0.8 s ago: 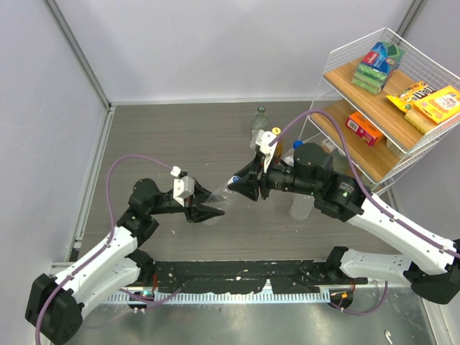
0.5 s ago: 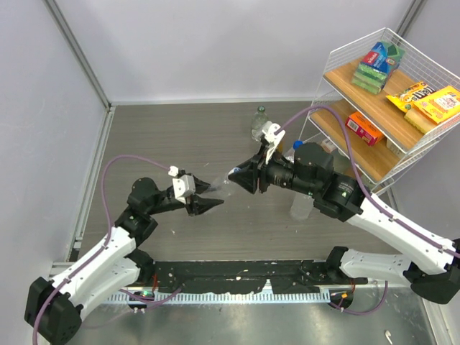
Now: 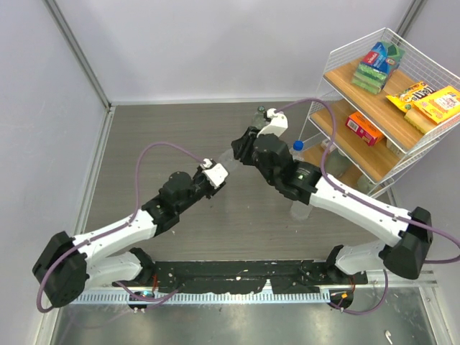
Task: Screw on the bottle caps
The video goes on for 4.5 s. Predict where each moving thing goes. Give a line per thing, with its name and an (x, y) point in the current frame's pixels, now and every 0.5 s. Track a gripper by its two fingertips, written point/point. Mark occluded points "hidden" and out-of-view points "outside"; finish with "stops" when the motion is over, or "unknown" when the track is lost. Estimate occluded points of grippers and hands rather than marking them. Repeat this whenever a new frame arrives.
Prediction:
clear plastic bottle with blue-and-white cap: (224, 164) (225, 161) (225, 160) (227, 166) (241, 175) (260, 177) (264, 179) stops
robot's left gripper: (221, 167)/(227, 175) (221, 164)/(229, 170) (220, 163)/(229, 168) (221, 162)/(231, 168) (199, 165)/(224, 179) (178, 176)/(202, 173) (173, 179)/(195, 172) (170, 180)/(192, 173) (163, 183)/(186, 174) (153, 190)/(176, 181)
robot's right gripper: (233, 144)/(242, 145) (238, 137)/(246, 141) (231, 138)/(241, 141) (230, 140)/(239, 142) (244, 159)/(254, 157) (260, 151)/(270, 150) (263, 155)/(272, 154) (256, 152)/(279, 150) (264, 140)/(289, 140) (300, 161)/(326, 165)

